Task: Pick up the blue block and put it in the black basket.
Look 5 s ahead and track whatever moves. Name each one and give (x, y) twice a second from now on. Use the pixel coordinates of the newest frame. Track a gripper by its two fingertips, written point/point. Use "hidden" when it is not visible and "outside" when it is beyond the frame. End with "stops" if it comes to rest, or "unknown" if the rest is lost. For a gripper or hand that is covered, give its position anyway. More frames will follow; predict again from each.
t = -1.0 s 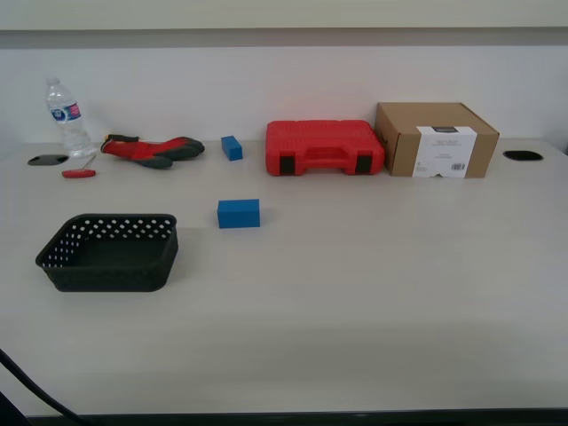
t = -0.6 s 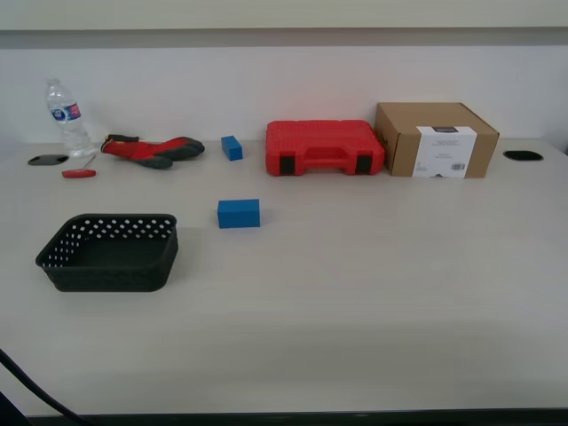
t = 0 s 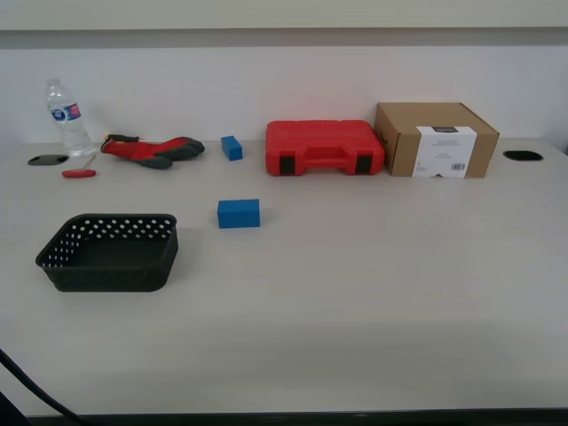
blue block: (239, 214) (239, 214) (239, 214) (239, 214) (239, 214) (239, 214) (239, 214) (234, 212) (232, 215) (217, 210) (165, 176)
robot's left gripper: outside outside (211, 134)/(211, 134) (224, 220)/(224, 220) (241, 207)/(241, 207) (236, 195)/(236, 195) (238, 175)/(254, 197) (226, 208)/(234, 226) (236, 192)/(245, 212) (228, 210)/(233, 220) (158, 190)/(167, 199)

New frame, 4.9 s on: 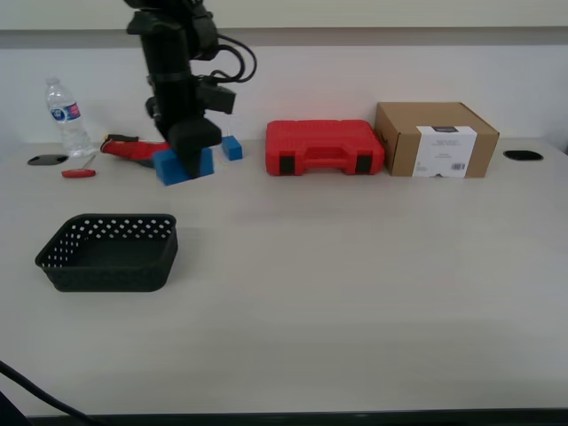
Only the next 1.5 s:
blue block: (183, 163) (96, 229) (121, 243) (131, 248)
robot's left gripper: (188, 171)/(195, 179) (106, 230)/(116, 241) (115, 218)/(136, 232) (152, 181)/(153, 181)

